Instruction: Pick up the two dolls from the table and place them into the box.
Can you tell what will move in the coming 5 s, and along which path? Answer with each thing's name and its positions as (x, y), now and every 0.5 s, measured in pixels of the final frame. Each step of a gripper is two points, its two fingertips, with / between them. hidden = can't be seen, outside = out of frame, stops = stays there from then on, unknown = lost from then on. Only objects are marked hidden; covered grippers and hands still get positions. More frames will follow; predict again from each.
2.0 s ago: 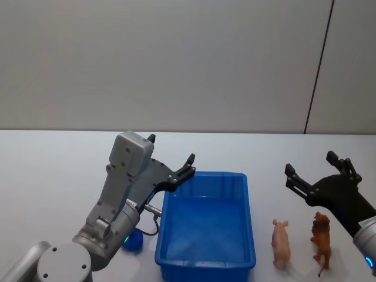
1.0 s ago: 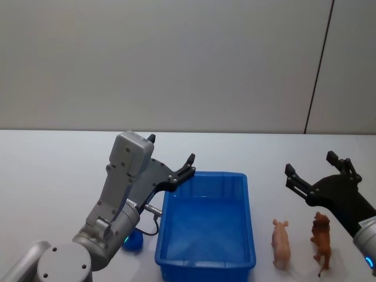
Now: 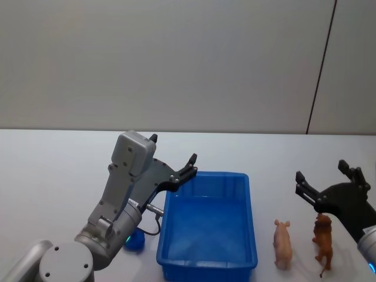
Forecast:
brown toy lion: (321, 240) (321, 240) (321, 240) (321, 240) (321, 240) (321, 235) (310, 223) (283, 211) (256, 198) (228, 211) (211, 225)
robot's right gripper: (296, 173)/(336, 161) (303, 196)/(342, 186) (305, 218)/(343, 210) (302, 228)/(340, 222) (300, 238)/(333, 234) (309, 241)/(325, 239) (309, 221)/(323, 219) (288, 199)/(302, 196) (253, 195)/(265, 190) (207, 209)/(225, 197) (194, 220)/(224, 199)

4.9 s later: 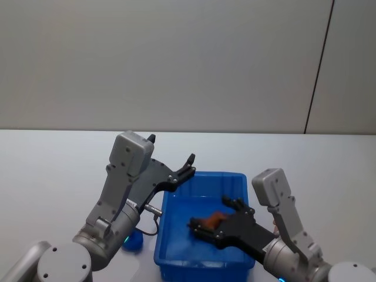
pink toy pig: (281, 244) (281, 244) (281, 244) (281, 244) (282, 244) (283, 244) (284, 244) (287, 234) (280, 204) (254, 183) (232, 195)
robot's right gripper: (192, 220)/(220, 199) (213, 217)/(245, 198) (248, 214)/(283, 201) (273, 223)/(311, 212) (270, 234)/(307, 224) (264, 241)/(299, 232) (268, 244)/(289, 239) (275, 236)/(289, 233) (273, 205)/(287, 201) (243, 183)/(256, 177) (206, 190)/(221, 182)

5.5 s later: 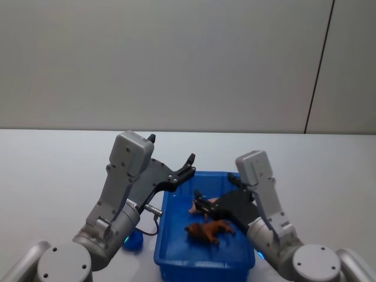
round blue toy: (132, 239) (132, 239) (132, 239) (132, 239) (132, 239) (132, 239) (132, 239) (132, 239) (132, 239) (133, 239) (136, 222)
robot's left gripper: (151, 139)/(188, 158) (151, 139)/(188, 158) (151, 139)/(188, 158) (147, 142)/(184, 161) (128, 162)/(165, 178) (113, 185)/(149, 198) (110, 201)/(144, 212) (110, 214)/(143, 224) (112, 222)/(141, 231) (120, 228)/(135, 233) (125, 222)/(134, 225)
robot's right gripper: (195, 193)/(225, 177) (233, 182)/(268, 168) (273, 186)/(311, 175) (285, 187)/(325, 177) (289, 188)/(329, 178) stops

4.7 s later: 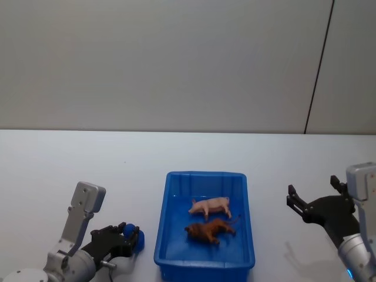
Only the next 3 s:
round blue toy: (133, 239) (138, 212) (151, 184) (179, 171) (199, 190) (212, 226) (220, 248)
robot's left gripper: (123, 229)/(133, 232) (126, 210)/(135, 213) (139, 176)/(145, 179) (170, 161)/(173, 164) (200, 157)/(207, 163) (203, 157)/(222, 176) (200, 156)/(226, 182)

